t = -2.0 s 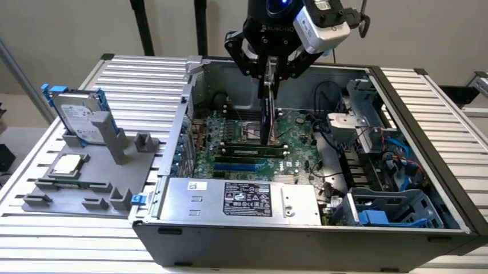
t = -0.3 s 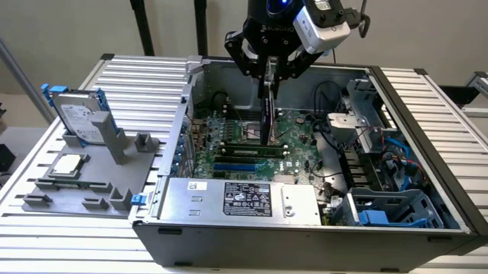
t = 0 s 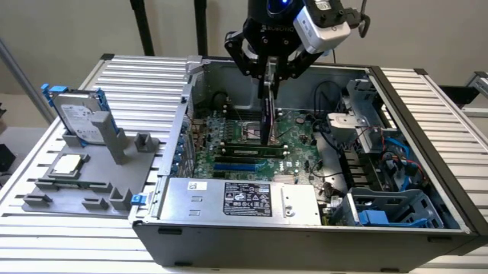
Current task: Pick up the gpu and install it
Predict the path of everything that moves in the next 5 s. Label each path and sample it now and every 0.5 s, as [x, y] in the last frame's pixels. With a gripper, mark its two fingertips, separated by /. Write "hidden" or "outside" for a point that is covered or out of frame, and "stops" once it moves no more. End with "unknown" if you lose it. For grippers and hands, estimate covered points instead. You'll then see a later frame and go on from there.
gripper: [267, 95]/[267, 95] [266, 97]/[266, 97] [265, 98]/[265, 98] [265, 100]/[265, 100] [264, 102]/[264, 102] [263, 104]/[263, 104] [263, 106]/[263, 106] [262, 108]/[262, 108] [261, 110]/[261, 110] [261, 112]/[261, 112] [260, 114]/[260, 114]

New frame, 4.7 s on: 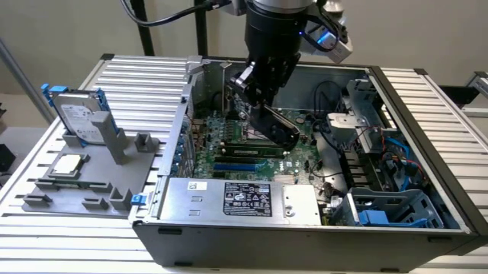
black graphics card: [262, 119] [261, 120] [260, 121] [259, 122] [258, 124] [257, 126] [256, 128] [256, 130] [255, 133] [251, 137] [247, 141]
gripper: [260, 113]/[260, 113] [260, 115]/[260, 115] [259, 117]/[259, 117] [258, 118]/[258, 118] [258, 120]/[258, 120] [257, 122]/[257, 122] [257, 124]/[257, 124] [256, 126]/[256, 126] [256, 130]/[256, 130] [251, 134]/[251, 134] [246, 138]/[246, 138]

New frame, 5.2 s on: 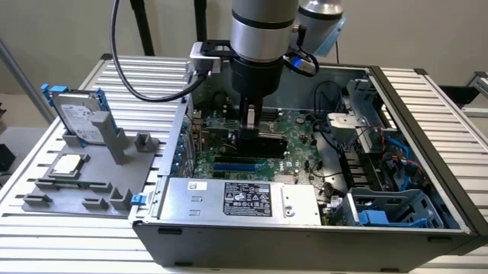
black graphics card: [246, 142] [241, 146] [238, 149] [236, 151] [234, 154] stops
gripper: [244, 140]/[244, 140] [240, 144]/[240, 144] [238, 147]/[238, 147] [236, 150]/[236, 150] [235, 152]/[235, 152] stops

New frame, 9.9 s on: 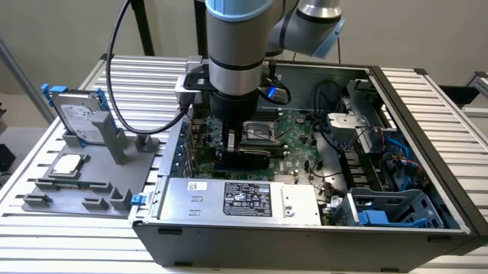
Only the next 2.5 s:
gripper: [230, 156]/[230, 156] [230, 157]/[230, 157] [232, 137]/[229, 171] [232, 131]/[230, 166] [232, 123]/[230, 158] [231, 139]/[231, 139]

